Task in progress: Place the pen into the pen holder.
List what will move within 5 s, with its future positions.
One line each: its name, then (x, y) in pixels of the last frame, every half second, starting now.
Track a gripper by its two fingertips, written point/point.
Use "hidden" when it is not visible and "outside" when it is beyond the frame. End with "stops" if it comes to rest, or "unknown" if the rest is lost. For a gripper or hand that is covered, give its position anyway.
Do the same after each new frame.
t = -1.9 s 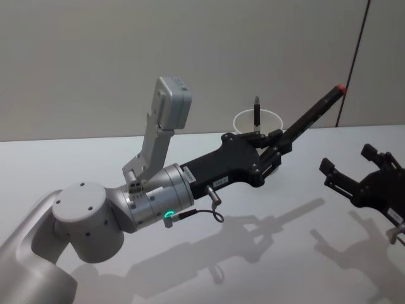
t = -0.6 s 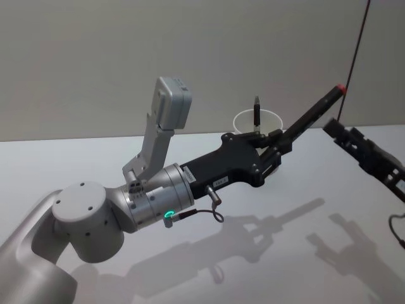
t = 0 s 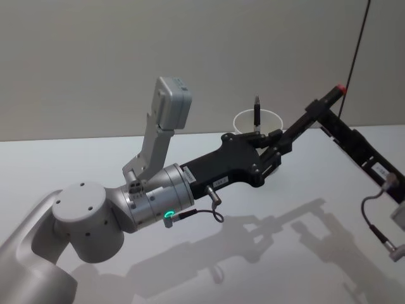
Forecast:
robot's left gripper: (282, 138)/(288, 144) (282, 138)/(288, 144) (282, 138)/(288, 144) (282, 138)/(288, 144) (282, 138)/(288, 144) (282, 138)/(288, 144) (282, 138)/(288, 145) (282, 138)/(288, 144) (280, 134)/(293, 147) (273, 128)/(301, 155) (271, 126)/(303, 157)
robot's right gripper: (311, 103)/(327, 121) (301, 101)/(317, 122) (305, 93)/(322, 115) (303, 92)/(321, 114) (301, 93)/(318, 112) (305, 99)/(314, 108) (308, 102)/(312, 106) (308, 102)/(312, 106) (308, 102)/(312, 106) (308, 101)/(312, 106) (316, 94)/(321, 98)

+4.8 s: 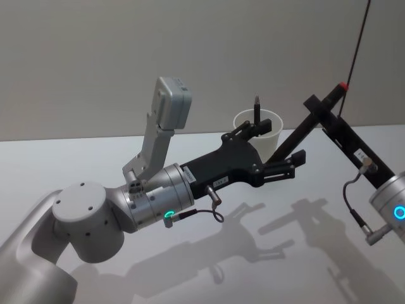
black marker with red ends: (304, 125) (312, 112) (313, 99) (301, 88) (289, 79) (280, 75) (269, 84) (259, 110) (250, 135) (248, 140) (247, 139)
robot's right gripper: (312, 99)/(316, 103) (320, 84)/(326, 87) (313, 71)/(322, 71) (293, 63)/(304, 60) (279, 57)/(290, 52) (274, 52)/(284, 46) (260, 61)/(270, 55) (248, 68)/(257, 63) (241, 70)/(257, 63) (230, 75)/(265, 60) (240, 71)/(285, 52)

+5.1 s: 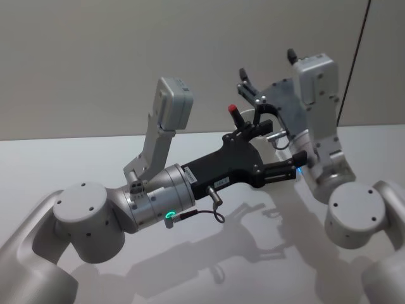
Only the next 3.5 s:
robot's left gripper: (273, 127)/(304, 158) (272, 127)/(303, 157) (271, 126)/(303, 157) (270, 126)/(302, 156) (245, 122)/(279, 149) (213, 116)/(250, 140) (180, 109)/(219, 131) (168, 107)/(209, 127)
robot's right gripper: (245, 70)/(291, 52) (270, 73)/(317, 56) (293, 75)/(342, 59) (308, 80)/(359, 64) (309, 106)/(357, 91) (311, 135)/(355, 121) (311, 140)/(354, 127) (311, 140)/(354, 127)

